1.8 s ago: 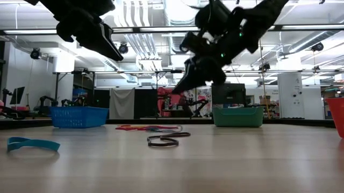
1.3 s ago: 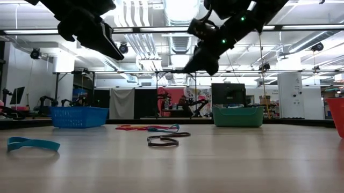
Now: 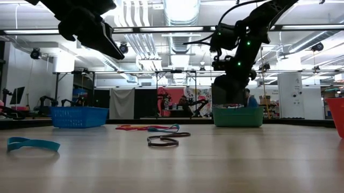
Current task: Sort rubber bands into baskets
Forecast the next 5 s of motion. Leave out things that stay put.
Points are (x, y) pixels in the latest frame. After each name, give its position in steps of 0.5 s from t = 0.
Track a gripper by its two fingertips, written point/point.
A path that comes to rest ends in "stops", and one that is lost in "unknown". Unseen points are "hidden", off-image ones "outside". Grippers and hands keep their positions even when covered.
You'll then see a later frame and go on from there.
robot's left gripper: (122, 57)/(120, 57) (123, 57)/(120, 57) (124, 55)/(122, 55) (124, 55)/(123, 55) (124, 55)/(123, 54) (123, 57)/(123, 55) (120, 74)/(120, 73) (121, 76)/(120, 75) (119, 80)/(118, 80) (125, 80)/(125, 79) (131, 113)/(132, 115)
robot's right gripper: (228, 100)/(229, 100) (228, 101)/(232, 100) (214, 88)/(217, 87) (201, 73)/(204, 72) (190, 61)/(190, 64) (195, 61)/(193, 64) (196, 63)/(194, 65) (202, 59)/(200, 62) (225, 73)/(224, 75) (216, 68)/(215, 70) (215, 67)/(214, 70)

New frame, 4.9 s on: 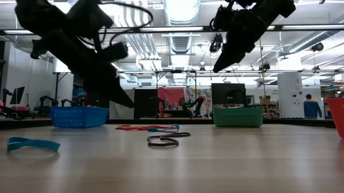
thin red rubber band: (133, 128) (133, 128) (133, 128) (134, 128) (135, 128) (135, 128) (135, 128) (135, 126) (136, 117) (139, 99) (145, 77)
robot's left gripper: (132, 104)/(133, 106) (131, 125)/(132, 128) (131, 129)/(133, 132) (133, 131)/(133, 131) (138, 100)/(138, 100) (132, 117)/(132, 118) (136, 130)/(137, 134) (136, 133)/(136, 133) (141, 104)/(141, 104) (146, 73)/(146, 73) (145, 45)/(145, 45)
robot's right gripper: (216, 67)/(215, 70) (215, 66)/(213, 69) (215, 67)/(214, 70) (215, 69)/(213, 72) (203, 60)/(202, 63) (203, 61)/(202, 64) (203, 62)/(202, 65) (204, 64)/(203, 67) (206, 67)/(204, 69) (192, 50)/(192, 54) (190, 53)/(190, 57)

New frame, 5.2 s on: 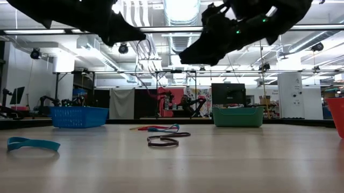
thin red rubber band: (147, 71) (147, 70) (144, 88) (138, 124) (141, 128) (141, 128) (141, 128) (138, 126) (142, 127) (146, 128) (146, 128)
robot's left gripper: (145, 37)/(145, 37) (145, 35)/(145, 35) (145, 36)/(145, 36) (144, 38)/(144, 38) (125, 92)/(124, 92) (130, 123)/(129, 127) (126, 133)/(125, 135) (123, 135)/(123, 135) (127, 117)/(127, 117) (138, 118)/(137, 120) (141, 127)/(140, 130)
robot's right gripper: (180, 57)/(181, 61) (154, 65)/(158, 68) (128, 57)/(134, 61) (135, 66)/(135, 67) (156, 90)/(156, 90) (174, 74)/(174, 74) (189, 66)/(189, 66) (189, 69)/(189, 69) (189, 73)/(189, 73) stops

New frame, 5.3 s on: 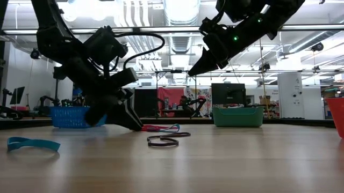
thin red rubber band: (146, 128) (146, 128) (145, 116) (147, 104) (150, 95) (149, 94) (144, 98) (153, 95) (216, 35) hidden hidden
robot's left gripper: (138, 132)/(136, 134) (137, 132)/(137, 132) (145, 99)/(145, 99) (150, 78)/(150, 78) (154, 69)/(154, 69) (157, 64)/(157, 64) (157, 61)/(157, 59) (149, 53)/(149, 50) (135, 55)/(137, 54) (135, 56)/(137, 56) (134, 56)/(136, 57)
robot's right gripper: (189, 74)/(189, 74) (189, 74)/(189, 74) (186, 69)/(186, 69) (178, 62)/(178, 64) (154, 77)/(157, 81) (140, 80)/(143, 82) (142, 80)/(142, 80) (156, 74)/(156, 74) (209, 11)/(209, 11) (304, 19)/(304, 19) outside

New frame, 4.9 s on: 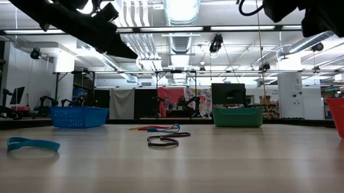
robot's left gripper: (134, 56)/(136, 57) (133, 57)/(136, 58) (133, 57)/(136, 57) (134, 57)/(136, 57) (131, 66)/(130, 63) (138, 71)/(136, 67) (152, 100)/(149, 102) (161, 126)/(159, 130) (156, 134)/(155, 135) (157, 114)/(157, 114) (148, 99)/(148, 99)
robot's right gripper: outside outside outside (307, 77)/(304, 81) (230, 69)/(229, 72) (191, 38)/(188, 42) (192, 38)/(188, 43) (197, 42)/(193, 48) (199, 44)/(195, 50) (198, 44)/(194, 50) (197, 42)/(193, 48)

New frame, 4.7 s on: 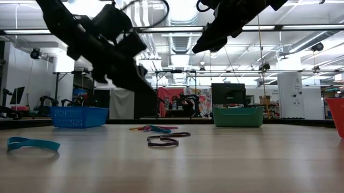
teal rubber band: (157, 129) (157, 129) (158, 129) (152, 124) (147, 118) (141, 113) (80, 83) (19, 53) hidden hidden hidden
robot's left gripper: (155, 95)/(155, 95) (149, 114)/(147, 115) (150, 124)/(148, 127) (148, 126)/(145, 129) (147, 128)/(147, 128) (141, 102)/(141, 102) (101, 58)/(101, 58) (26, 40)/(26, 40) outside outside outside

